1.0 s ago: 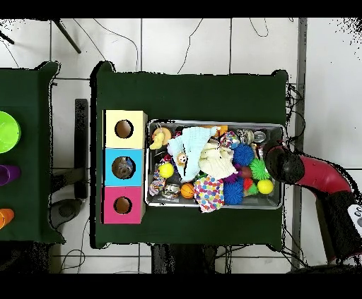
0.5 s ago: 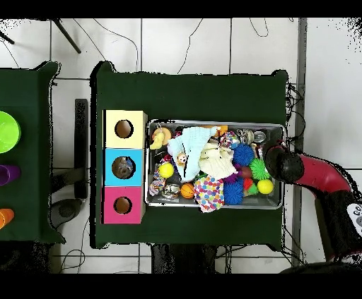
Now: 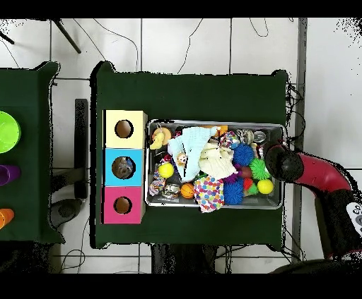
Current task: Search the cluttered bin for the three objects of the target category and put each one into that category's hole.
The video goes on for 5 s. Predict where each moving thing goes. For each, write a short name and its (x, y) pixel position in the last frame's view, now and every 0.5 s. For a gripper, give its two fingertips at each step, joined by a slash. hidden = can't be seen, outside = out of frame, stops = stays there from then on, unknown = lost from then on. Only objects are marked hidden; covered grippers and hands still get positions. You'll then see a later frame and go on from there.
gripper: (263, 144)/(269, 142) (263, 144)/(269, 142) (263, 144)/(269, 142) (264, 148)/(270, 147) (268, 151)/(275, 149) (273, 152)/(280, 150) (278, 149)/(285, 147) (275, 147)/(282, 145) (269, 151)/(276, 150) (265, 154)/(272, 152) (259, 154)/(266, 153)

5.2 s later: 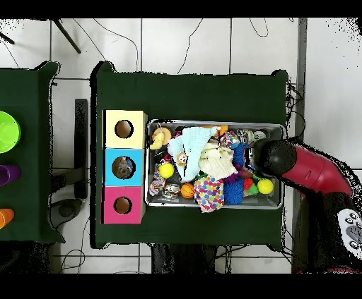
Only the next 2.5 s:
gripper: (255, 154)/(262, 153) (243, 153)/(251, 152) (244, 154)/(252, 154) (243, 153)/(251, 153) (238, 151)/(246, 152) (233, 154)/(240, 155)

